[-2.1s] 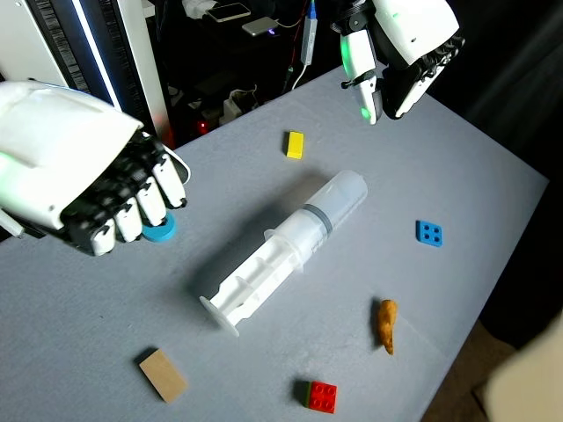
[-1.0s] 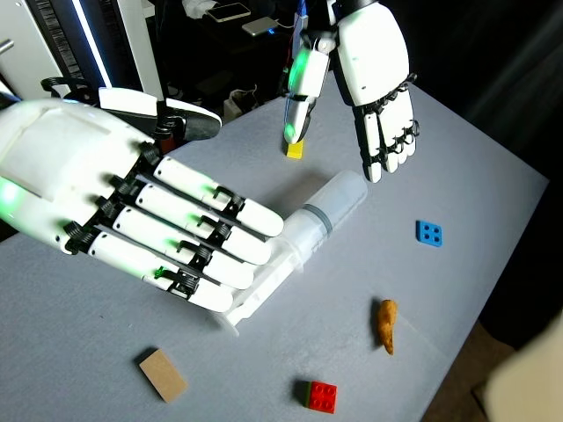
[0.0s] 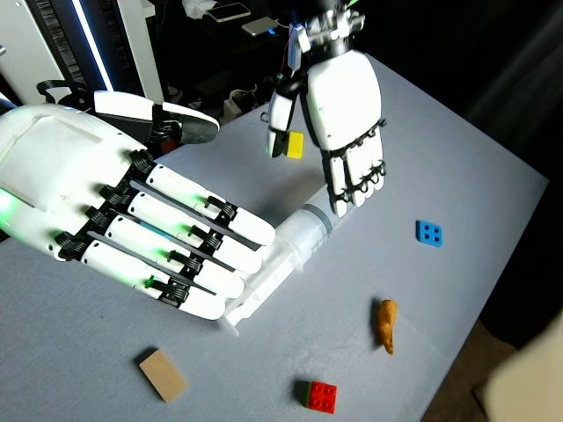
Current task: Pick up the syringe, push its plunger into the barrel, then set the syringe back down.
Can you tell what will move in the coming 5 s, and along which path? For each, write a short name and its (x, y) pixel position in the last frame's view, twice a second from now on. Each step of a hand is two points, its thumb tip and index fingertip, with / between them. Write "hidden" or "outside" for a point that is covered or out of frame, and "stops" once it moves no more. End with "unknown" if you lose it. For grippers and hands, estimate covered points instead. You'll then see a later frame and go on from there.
large translucent plastic syringe: (290, 246) (290, 246) (290, 246) (290, 246) (291, 247) (288, 245) (279, 237) (270, 229) (271, 234) stops
left robot hand: (217, 129)/(274, 236) (218, 112)/(282, 213) (218, 98)/(287, 196) (219, 91)/(289, 188) (218, 88)/(289, 183) (218, 86)/(289, 180) (218, 84)/(290, 178) (219, 83)/(291, 177) (218, 85)/(288, 180) (216, 87)/(286, 183) (216, 91)/(285, 185)
right robot hand: (274, 156)/(340, 215) (264, 178)/(334, 232) (261, 190)/(328, 243) (258, 194)/(320, 247) (262, 198)/(321, 251) (266, 201)/(322, 255) (266, 204)/(319, 259) (267, 206)/(316, 262) (265, 211)/(315, 269) (264, 215)/(313, 275) (263, 215)/(310, 272)

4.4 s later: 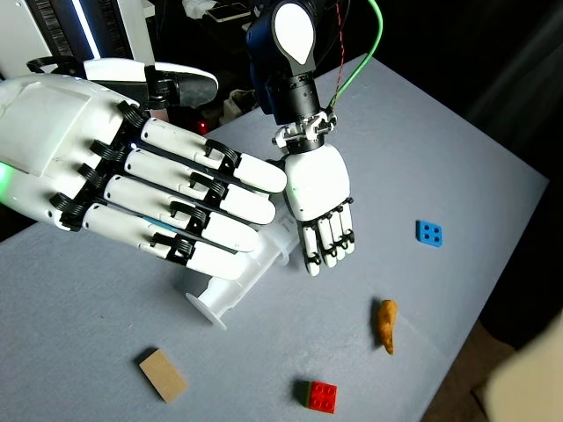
large translucent plastic syringe: (272, 237) (271, 236) (270, 235) (272, 235) (277, 233) (281, 227) (288, 222) (298, 218) (311, 211) (323, 199) (330, 190)
left robot hand: (216, 86)/(286, 183) (216, 91)/(285, 185) (216, 95)/(285, 186) (215, 99)/(284, 188) (215, 103)/(283, 189) (216, 106)/(278, 194) (218, 110)/(272, 204) (216, 129)/(231, 274) (202, 134)/(184, 318) (218, 143)/(197, 331) (245, 121)/(245, 293)
right robot hand: (264, 215)/(314, 275) (263, 215)/(311, 273) (263, 214)/(308, 270) (264, 213)/(306, 269) (270, 208)/(304, 262) (276, 201)/(304, 250) (279, 196)/(310, 243) (289, 190)/(322, 240) (309, 178)/(346, 232) (323, 165)/(361, 222) (327, 155)/(366, 213)

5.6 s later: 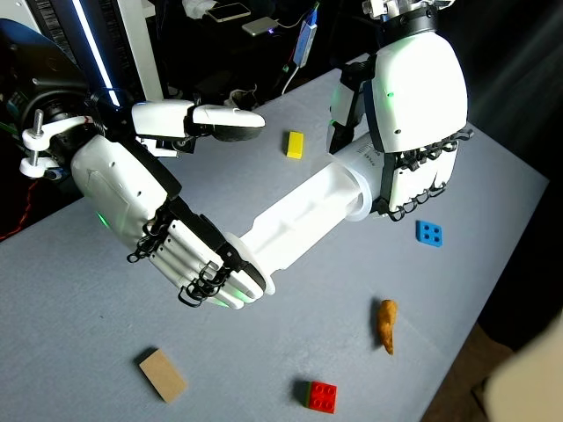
large translucent plastic syringe: (340, 186) (353, 180) (366, 173) (379, 166) (386, 157) (385, 154) (369, 159) (351, 165) (333, 178) (318, 192) (309, 201)
left robot hand: (264, 124)/(265, 284) (285, 113)/(288, 269) (307, 103)/(312, 255) (328, 92)/(335, 240) (340, 73)/(356, 214) (340, 60)/(363, 200) (313, 68)/(340, 221) (273, 101)/(302, 259) (247, 141)/(275, 276) (238, 160)/(266, 280) (236, 161)/(263, 280)
right robot hand: (335, 152)/(376, 209) (341, 150)/(385, 206) (346, 149)/(394, 202) (352, 147)/(403, 199) (349, 147)/(400, 199) (342, 148)/(391, 203) (328, 151)/(374, 212) (314, 158)/(353, 218) (299, 171)/(333, 227) (283, 185)/(311, 238) (274, 194)/(300, 244)

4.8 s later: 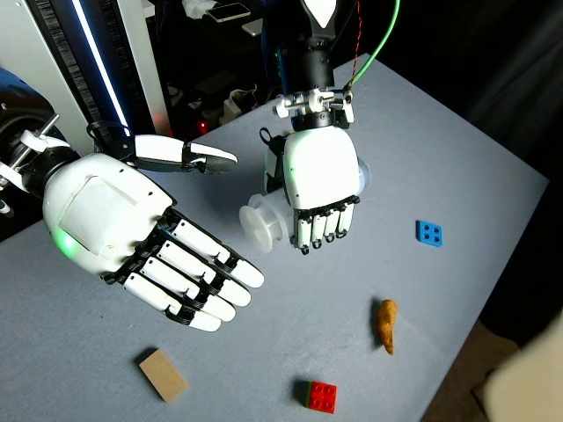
large translucent plastic syringe: (307, 199) (312, 205) (315, 212) (310, 216) (301, 230) stops
left robot hand: (237, 162)/(263, 281) (235, 160)/(263, 277) (235, 157)/(265, 273) (234, 156)/(266, 269) (233, 154)/(266, 264) (232, 149)/(270, 254) (238, 143)/(284, 239) (241, 156)/(280, 238) (242, 180)/(245, 223) (243, 193)/(233, 219) (245, 187)/(238, 215)
right robot hand: (271, 191)/(297, 244) (279, 199)/(303, 247) (282, 206)/(306, 254) (275, 211)/(304, 261) (253, 227)/(317, 289) (258, 221)/(332, 286) (276, 202)/(347, 269) (299, 190)/(362, 244) (313, 195)/(350, 214) (305, 203)/(331, 205) (306, 203)/(331, 207)

